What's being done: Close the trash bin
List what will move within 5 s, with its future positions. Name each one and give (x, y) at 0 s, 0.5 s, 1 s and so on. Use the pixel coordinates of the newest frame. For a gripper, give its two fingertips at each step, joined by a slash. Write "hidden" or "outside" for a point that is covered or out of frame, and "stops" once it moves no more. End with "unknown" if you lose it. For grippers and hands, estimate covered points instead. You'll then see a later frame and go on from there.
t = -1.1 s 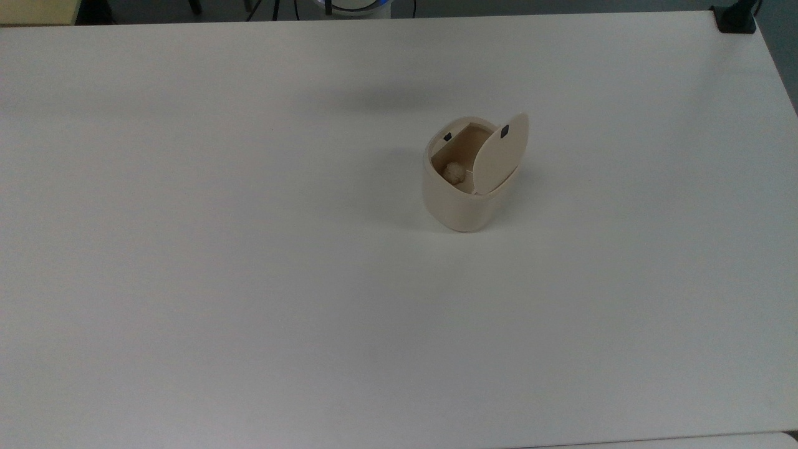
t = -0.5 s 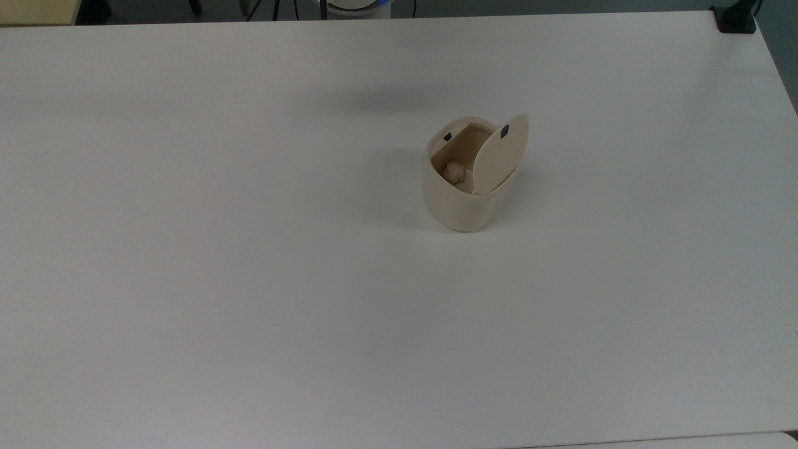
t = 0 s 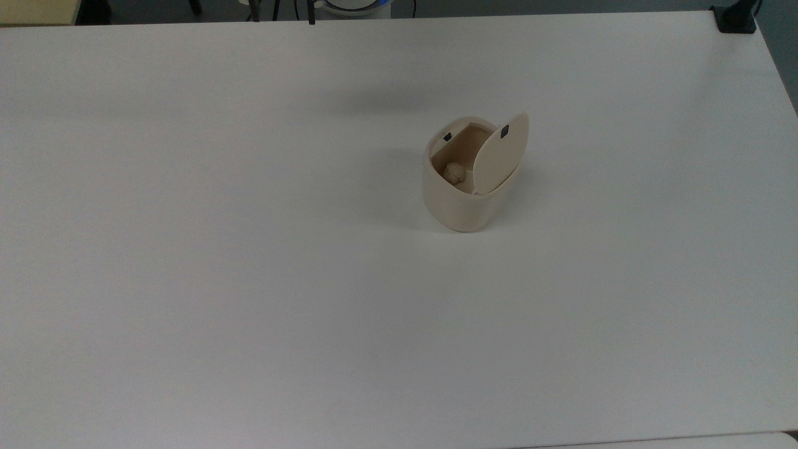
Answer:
beige trash bin lid: (500, 156) (500, 156) (500, 156) (500, 156) (498, 155) (490, 153) (477, 153) stops
gripper: (260, 19)/(310, 21) (295, 36)/(296, 36) (385, 76)/(385, 76) (504, 129)/(505, 129) (542, 149)/(543, 149) (490, 139)/(490, 139) (462, 137)/(463, 137) (456, 148)/(457, 148) (452, 147)/(453, 146) (384, 90)/(385, 90) (319, 23)/(322, 23)

